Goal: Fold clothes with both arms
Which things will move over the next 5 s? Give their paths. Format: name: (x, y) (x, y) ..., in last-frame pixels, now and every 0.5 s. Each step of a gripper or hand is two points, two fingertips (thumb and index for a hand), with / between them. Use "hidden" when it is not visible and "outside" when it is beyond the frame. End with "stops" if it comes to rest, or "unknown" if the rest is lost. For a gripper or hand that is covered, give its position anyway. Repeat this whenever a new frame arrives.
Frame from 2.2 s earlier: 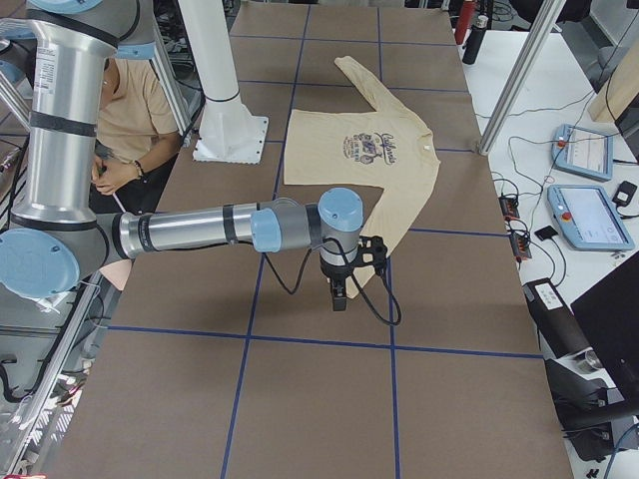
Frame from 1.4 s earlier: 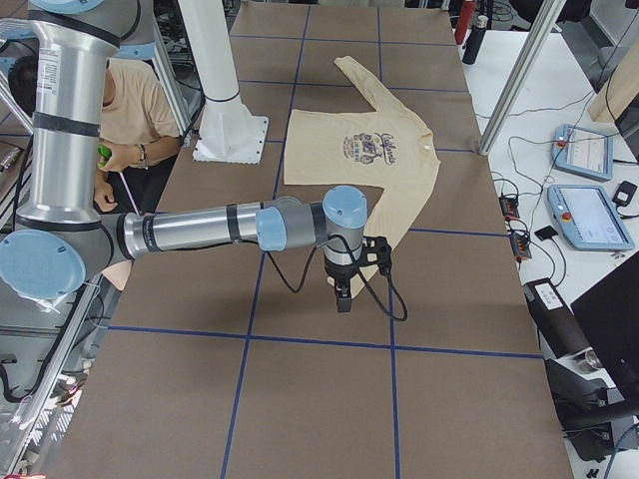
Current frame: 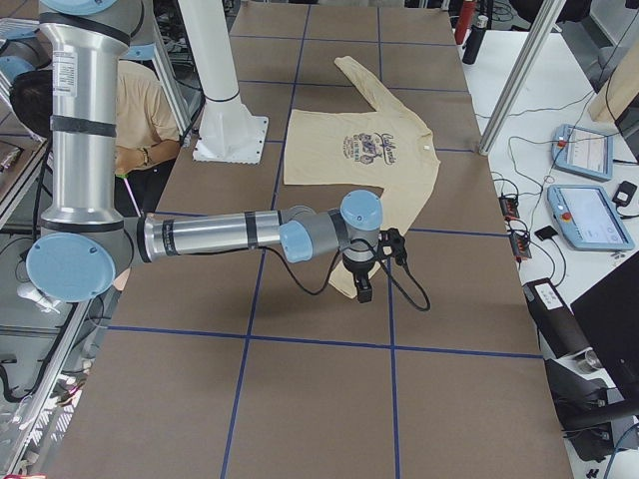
cream long-sleeve printed shirt: (371, 155) (371, 155) (371, 155) (371, 155) (371, 155) (371, 155) (371, 155) (370, 154) (369, 149) (365, 145) (364, 143)
hand on the left: outside outside (88, 219)/(83, 229) (89, 218)/(84, 228) (90, 216)/(85, 226) outside outside (107, 113)/(116, 115) (105, 115)/(115, 116) (105, 113)/(114, 113) (104, 112)/(113, 111)
hand on the right: (108, 152)/(105, 168) outside outside outside outside outside outside (106, 163)/(101, 179) (103, 167)/(100, 183) stops
robot's left gripper: outside outside outside outside outside outside outside outside outside outside (367, 8)/(361, 14)
robot's right gripper: (353, 268)/(361, 298) (372, 270)/(376, 299) (373, 271)/(368, 298) (364, 278)/(356, 304) (357, 283)/(350, 306) (353, 290)/(351, 296) (356, 271)/(356, 271) (383, 196)/(383, 196) (395, 132)/(395, 133) (392, 101)/(392, 102) (382, 89)/(382, 91)

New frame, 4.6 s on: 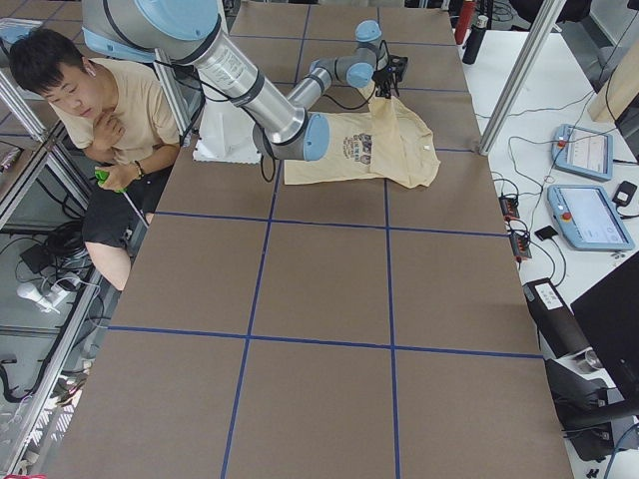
robot's left gripper: outside (367, 14)/(362, 20) (362, 34)/(357, 41) (356, 42)/(353, 48) (352, 50)/(350, 54) (350, 55)/(348, 59) (349, 56)/(347, 60) (347, 59)/(347, 59) (352, 59)/(352, 59) (368, 80)/(368, 80) (370, 116)/(370, 116)
robot's right gripper: (389, 98)/(389, 99) (383, 86)/(381, 91) (386, 78)/(380, 95) (387, 85)/(380, 103) (387, 87)/(380, 105) (386, 88)/(379, 107) (386, 89)/(379, 107) (385, 89)/(379, 107) (385, 108)/(379, 127) (389, 152)/(385, 174) (392, 187)/(390, 210)

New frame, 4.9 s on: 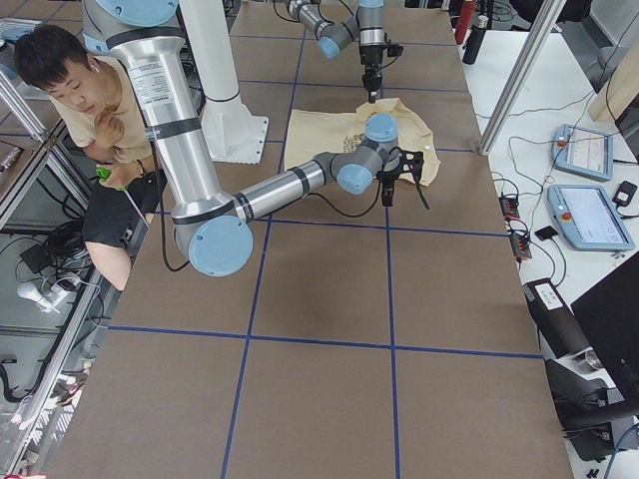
robot's left gripper: (372, 106)/(372, 106) (358, 139)/(358, 139) (362, 150)/(362, 150) (369, 135)/(376, 137) (371, 102)/(376, 103) (370, 97)/(375, 98) (370, 97)/(375, 98) (370, 97)/(375, 98) (370, 97)/(375, 99) (344, 95)/(349, 99) (307, 105)/(311, 112)
robot's right gripper: (392, 182)/(389, 206) (393, 190)/(390, 214) (393, 194)/(389, 218) (379, 182)/(373, 205) (334, 158)/(322, 177) (305, 162)/(290, 178) (298, 169)/(283, 183) (296, 174)/(284, 186) (291, 179)/(289, 180) (289, 173)/(289, 173) (289, 173)/(289, 173)

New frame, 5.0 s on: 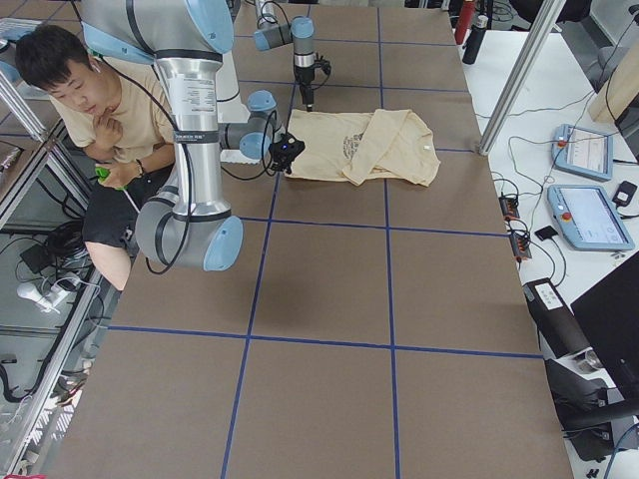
cream long-sleeve printed shirt: (361, 147) (361, 147) (361, 147) (361, 147) (361, 147) (361, 146) (356, 143) (349, 141) (362, 144) (374, 146) (381, 147)
robot's left gripper: (307, 105)/(311, 112) (294, 102)/(298, 109) (291, 104)/(295, 111) (291, 108)/(294, 114) (291, 109)/(294, 115) (292, 110)/(292, 110) (288, 90)/(288, 90) (293, 76)/(293, 76) (346, 87)/(346, 87) (381, 87)/(381, 87) (397, 100)/(398, 100)
robot's right gripper: (289, 173)/(289, 173) (289, 173)/(289, 173) (289, 174)/(289, 174) (289, 175)/(289, 175) (289, 176)/(288, 176) (289, 174)/(289, 174) (284, 160)/(283, 160) (289, 148)/(289, 148) (346, 153)/(345, 153) (392, 163)/(392, 163) (411, 174)/(411, 174)

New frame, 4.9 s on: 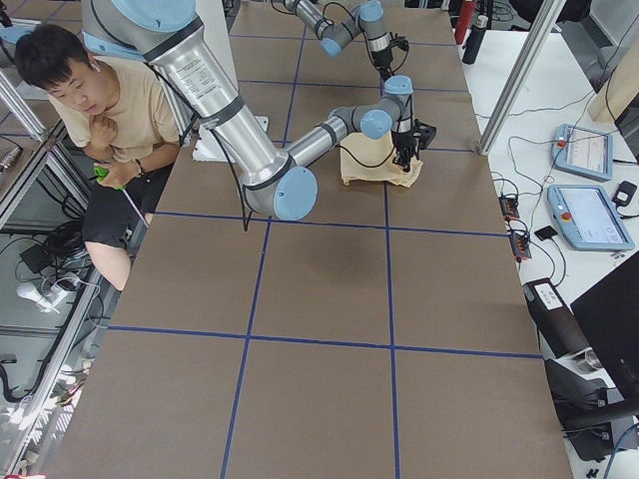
cream long-sleeve printed shirt: (380, 147) (382, 147) (383, 148) (383, 148) (383, 148) (383, 148) (382, 148) (382, 148) (377, 150) (369, 154) (362, 158)
robot's left gripper: (394, 97)/(394, 97) (402, 103)/(402, 103) (404, 103)/(405, 104) (404, 100)/(407, 104) (407, 94)/(409, 97) stops
robot's right gripper: (409, 173)/(409, 173) (415, 174)/(415, 174) (418, 173)/(418, 174) (424, 160)/(417, 171) (396, 156)/(386, 172) (367, 164)/(353, 179) (357, 173)/(343, 185) (353, 177)/(345, 185) (350, 176)/(350, 176) (347, 176)/(347, 176) (323, 173)/(323, 173)

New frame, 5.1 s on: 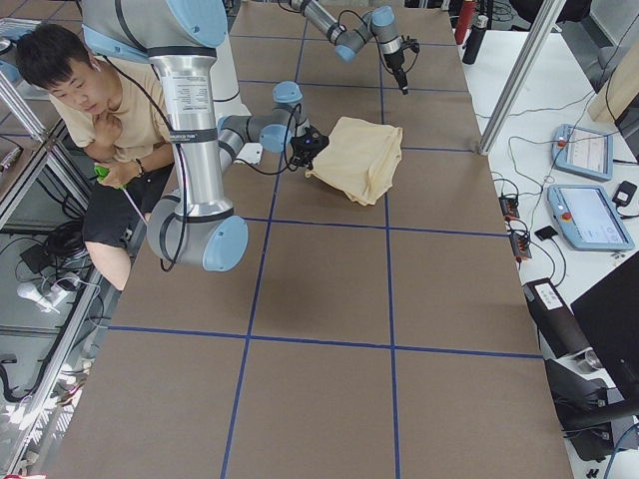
cream long-sleeve printed shirt: (359, 159) (343, 161) (327, 164) (327, 164) (327, 164) (327, 164) (327, 164) (327, 164) (337, 159) (347, 155) (354, 152)
robot's left gripper: (402, 90)/(405, 95) (401, 89)/(404, 93) (373, 93)/(376, 96) (343, 106)/(348, 109) (332, 118)/(336, 120) (333, 121)/(336, 123) (335, 122)/(338, 124) (337, 122)/(339, 124) (338, 123)/(339, 123) (360, 119)/(360, 119) (398, 117)/(398, 117)
robot's right gripper: (308, 168)/(308, 168) (264, 155)/(258, 159) (301, 140)/(283, 153) (358, 148)/(342, 165) (371, 154)/(356, 171) (371, 159)/(356, 175) (371, 160)/(356, 177) (370, 160)/(355, 177) (369, 161)/(355, 177) (366, 160)/(352, 177) (348, 152)/(335, 168)

